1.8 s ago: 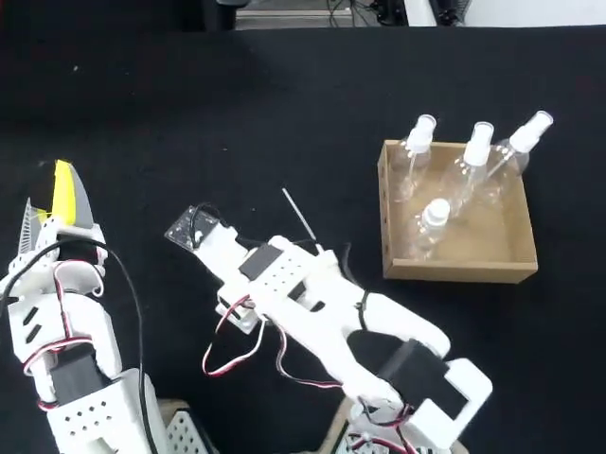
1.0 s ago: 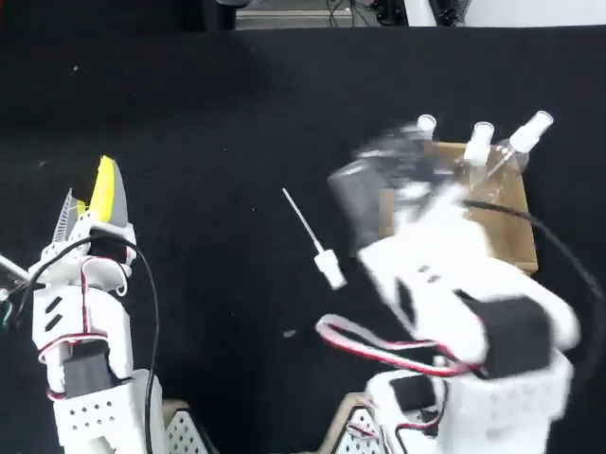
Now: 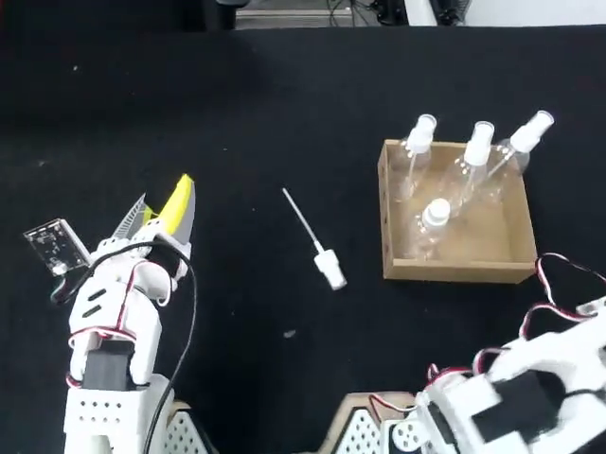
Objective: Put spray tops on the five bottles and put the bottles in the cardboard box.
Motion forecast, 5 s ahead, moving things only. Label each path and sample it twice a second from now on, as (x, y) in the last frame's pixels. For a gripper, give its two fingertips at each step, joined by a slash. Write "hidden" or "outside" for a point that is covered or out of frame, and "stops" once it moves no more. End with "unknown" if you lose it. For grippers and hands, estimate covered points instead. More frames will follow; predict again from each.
left gripper: (145, 193)/(187, 174) (145, 193)/(187, 174) (145, 193)/(187, 174) (145, 193)/(187, 174) (146, 195)/(187, 176) (147, 196)/(187, 177) (147, 196)/(187, 177) (147, 196)/(187, 177) (150, 196)/(192, 178) (205, 210)/(244, 211) (241, 220)/(278, 223)

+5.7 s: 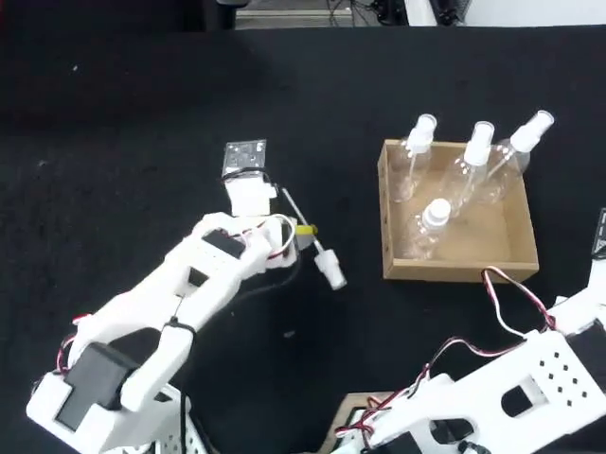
white spray top with tube: (318, 246) (318, 246) (315, 249) (299, 265) (287, 277) (285, 279) (285, 279) (285, 279) (285, 279) (285, 279) hidden
left gripper: (280, 230)/(315, 230) (278, 234)/(311, 234) (287, 233)/(322, 232) (282, 246)/(314, 246) (251, 252)/(281, 259) (288, 281)/(288, 316) (301, 288)/(295, 327) (303, 288)/(296, 327) (300, 288)/(294, 328) (299, 291)/(296, 314) (303, 298)/(302, 317)

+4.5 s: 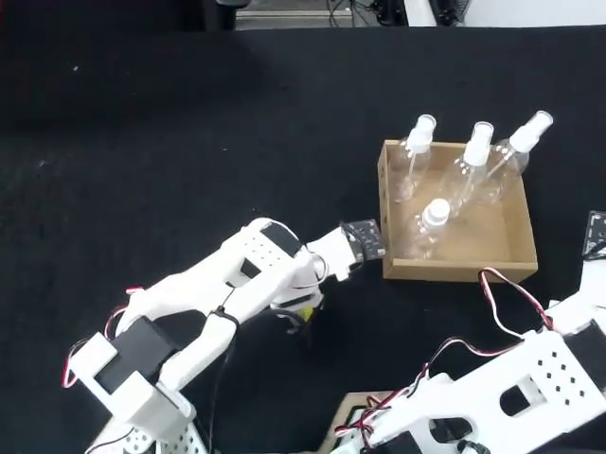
white spray top with tube: (285, 279) hidden hidden hidden (114, 131) (162, 69) (228, 66) (261, 79) (292, 100) (310, 148) (310, 179)
clear plastic bottle: hidden hidden hidden hidden (366, 208) (312, 205) (311, 209) stops
left gripper: (299, 291)/(296, 314) (303, 298)/(302, 317) (224, 254)/(236, 261) (160, 198)/(181, 199) (90, 100)/(125, 93) (122, 24)/(165, 17) (192, 16)/(234, 15) (233, 37)/(275, 40) (269, 61)/(310, 67) (290, 102)/(333, 116) (256, 108)/(323, 130)
right gripper: outside outside outside (478, 227)/(534, 223) (333, 208)/(387, 188) (281, 200)/(331, 173) stops

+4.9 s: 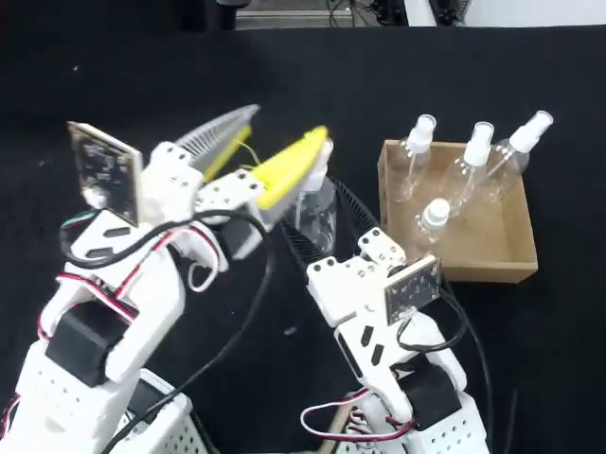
left gripper: (259, 106)/(326, 128) (244, 114)/(312, 140) (232, 132)/(298, 158) (223, 163)/(281, 183) (213, 194)/(265, 208) (209, 215)/(257, 225) (213, 219)/(259, 229) stops

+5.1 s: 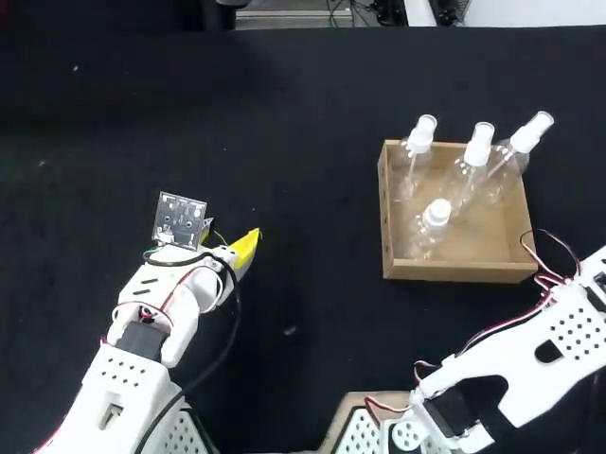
white spray top with tube: hidden hidden hidden hidden hidden hidden hidden hidden hidden (562, 148) (552, 164)
clear plastic bottle: hidden hidden hidden hidden hidden hidden hidden hidden hidden (540, 189) (526, 199)
right gripper: outside outside outside outside outside outside outside outside outside (533, 161)/(571, 180) (519, 172)/(555, 193)

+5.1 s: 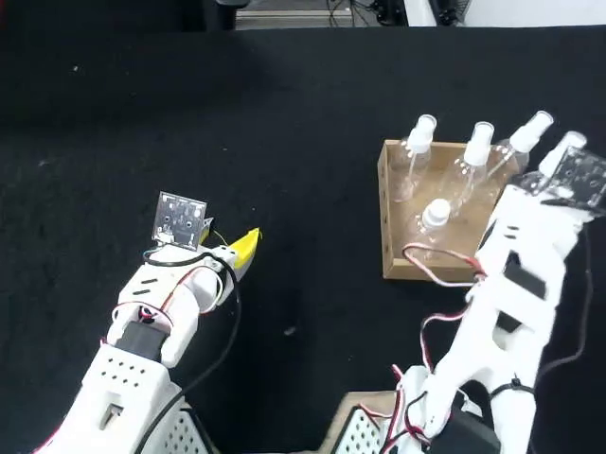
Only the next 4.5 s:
white spray top with tube: (549, 168) (535, 178) (532, 185) (528, 188) (524, 190) (520, 195) (517, 200) (522, 204) (524, 206) (526, 218)
clear plastic bottle: (523, 201) (508, 205) (505, 209) (502, 212) (500, 214) (496, 218) (494, 221) (498, 225) (499, 227) (501, 234)
right gripper: (516, 175)/(551, 196) (503, 177)/(537, 201) (500, 181)/(533, 206) (497, 185)/(530, 209) (495, 189)/(528, 212) (491, 194)/(524, 218) (489, 198)/(521, 221) (495, 200)/(525, 225) (498, 201)/(527, 228) (500, 201)/(530, 236)

